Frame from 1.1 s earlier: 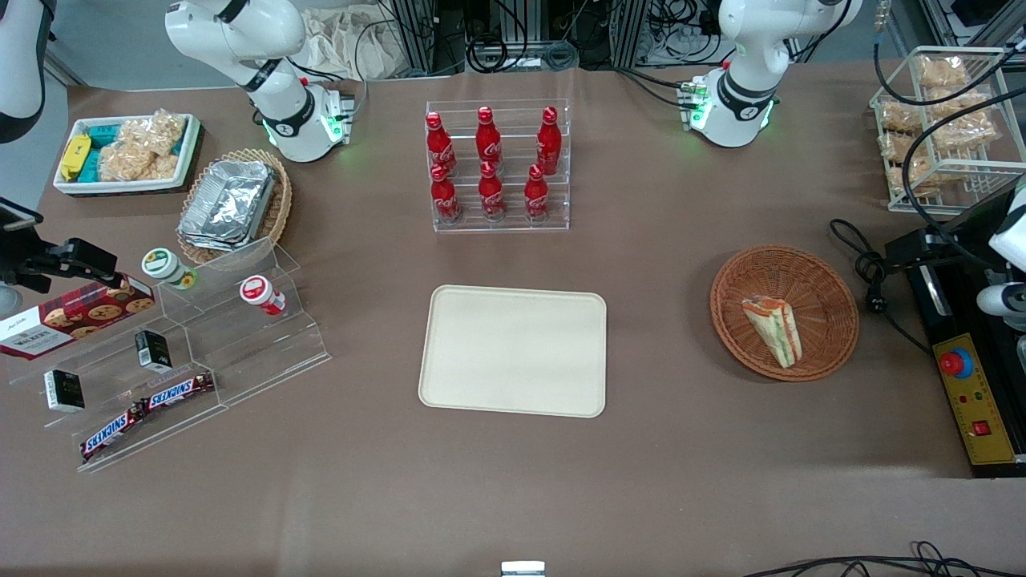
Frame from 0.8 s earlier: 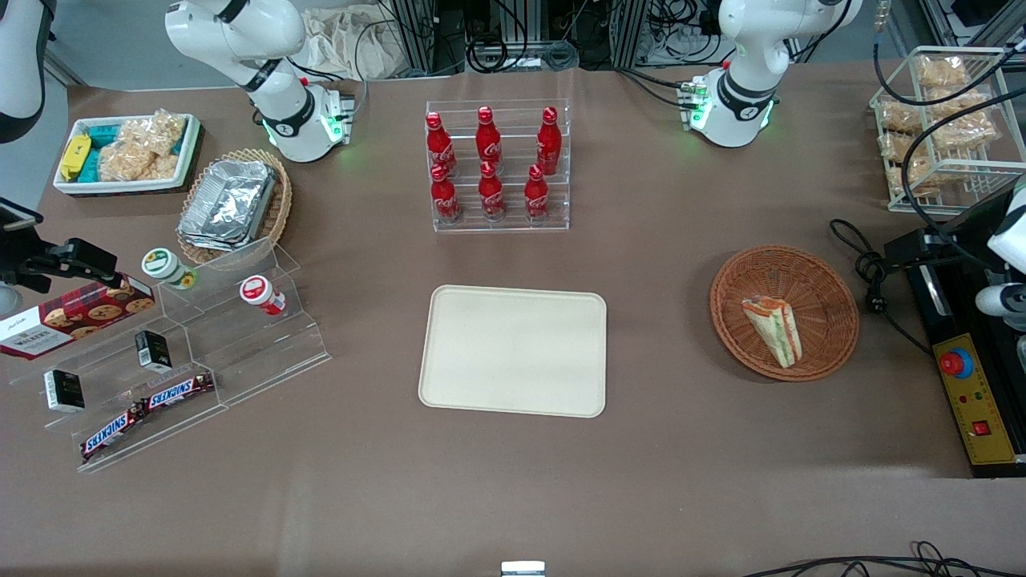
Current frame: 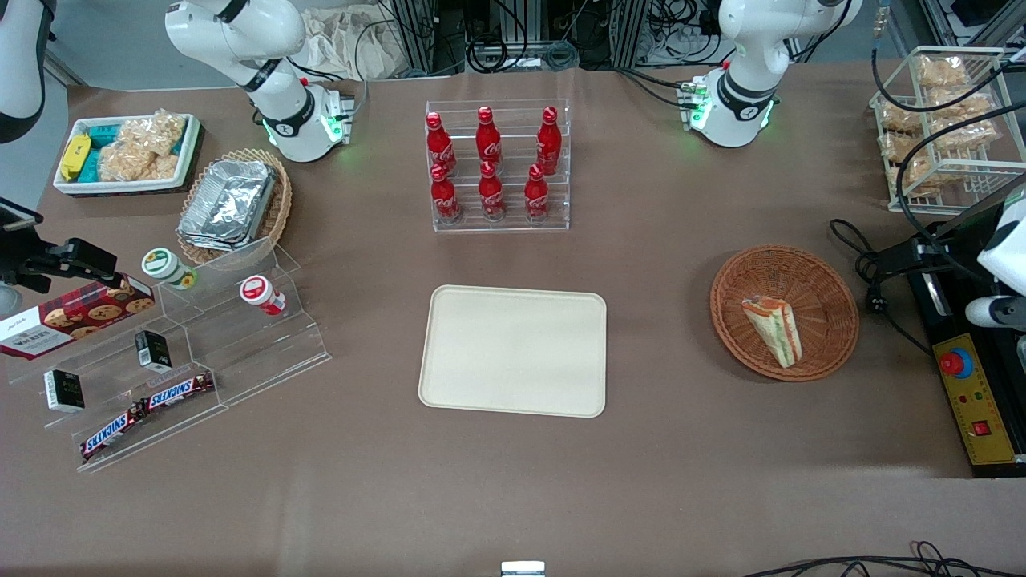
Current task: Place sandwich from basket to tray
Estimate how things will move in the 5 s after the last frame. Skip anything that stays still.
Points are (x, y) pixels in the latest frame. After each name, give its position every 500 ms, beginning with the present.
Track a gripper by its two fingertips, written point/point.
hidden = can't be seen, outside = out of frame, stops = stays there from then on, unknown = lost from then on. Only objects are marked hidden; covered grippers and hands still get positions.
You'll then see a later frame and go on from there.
wrapped triangular sandwich: (774, 330) (774, 330) (774, 330) (774, 330) (774, 330) (775, 330) (777, 329) (800, 324) (773, 321) hidden hidden
gripper: (881, 279)/(950, 277) (873, 281)/(935, 277) (833, 306)/(883, 297) (786, 326)/(828, 309) (771, 338)/(810, 319) (763, 339)/(799, 321) (771, 332)/(786, 325) (794, 325)/(803, 321) (805, 316)/(813, 313) (677, 320)/(685, 320) (612, 333)/(620, 333)

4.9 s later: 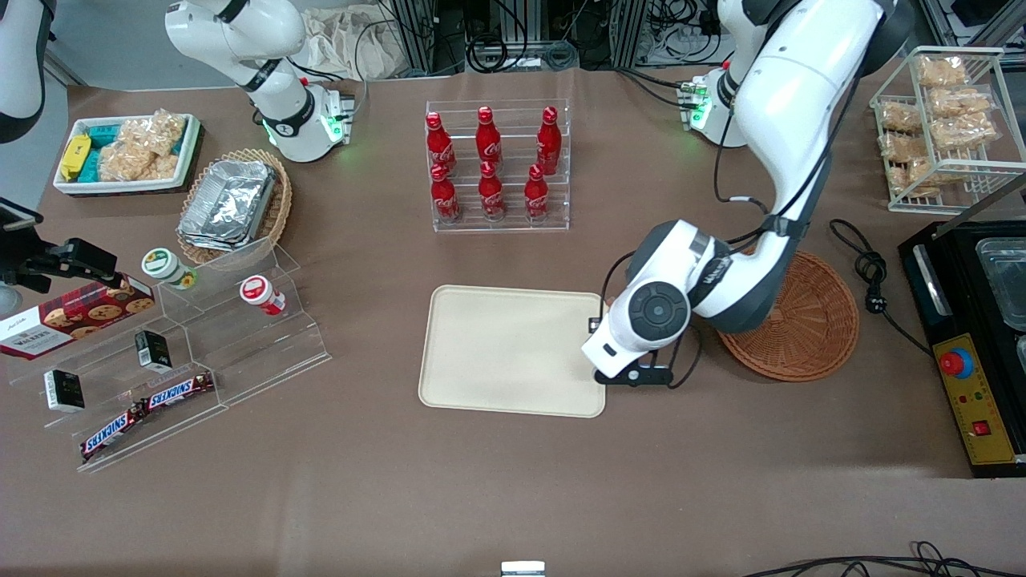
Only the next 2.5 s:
gripper: (618, 331)/(625, 331) (591, 345)/(599, 344) (580, 346)/(587, 346) (576, 345)/(586, 345) (576, 337)/(616, 334) (659, 329)/(713, 326)

